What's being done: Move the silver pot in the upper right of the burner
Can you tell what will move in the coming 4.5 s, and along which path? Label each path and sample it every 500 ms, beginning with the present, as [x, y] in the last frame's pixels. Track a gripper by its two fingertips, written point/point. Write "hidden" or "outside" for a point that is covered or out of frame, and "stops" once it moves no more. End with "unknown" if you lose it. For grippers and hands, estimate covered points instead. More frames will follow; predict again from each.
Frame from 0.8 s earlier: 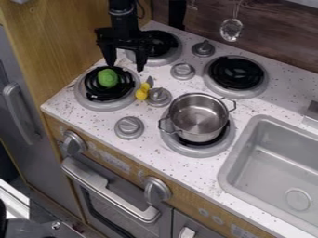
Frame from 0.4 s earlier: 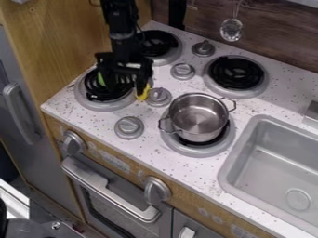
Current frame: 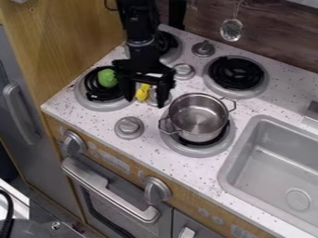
silver pot: [198, 117] [198, 117] [198, 117] [194, 116] [191, 111] [214, 94] [236, 78] [250, 67] [247, 64] [234, 61]
black robot gripper: [129, 101]/[160, 108] [170, 116]/[202, 126] [196, 124]/[226, 136] [200, 130]/[217, 142] [208, 122]/[214, 130] [231, 108]/[237, 114] [254, 93]/[260, 99] [267, 82]/[273, 87] [265, 78]/[270, 83] [252, 75]/[258, 80]

